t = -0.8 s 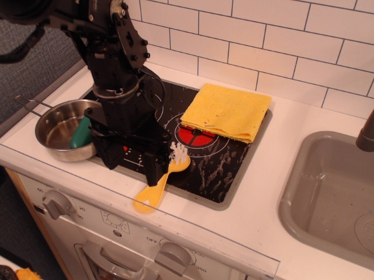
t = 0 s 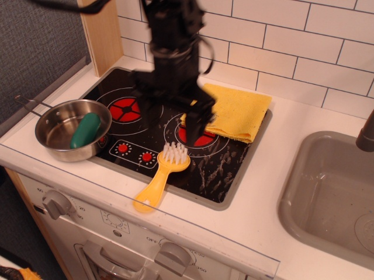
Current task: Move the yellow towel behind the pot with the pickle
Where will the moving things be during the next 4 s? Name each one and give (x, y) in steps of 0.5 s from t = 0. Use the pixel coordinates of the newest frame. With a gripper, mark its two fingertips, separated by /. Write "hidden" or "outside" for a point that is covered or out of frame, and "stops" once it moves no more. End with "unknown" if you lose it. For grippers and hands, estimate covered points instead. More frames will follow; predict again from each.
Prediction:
yellow towel: (227, 112) (227, 112) (227, 112) (210, 109) (181, 102) (154, 95) (140, 89) stops
black robot gripper: (151, 131)/(191, 144) (173, 122)/(210, 135) (194, 114)/(229, 125) (186, 106)/(219, 117) (158, 99)/(189, 110) (131, 92)/(161, 103) (117, 81)/(146, 91) (114, 65)/(142, 73) (114, 66)/(142, 76)

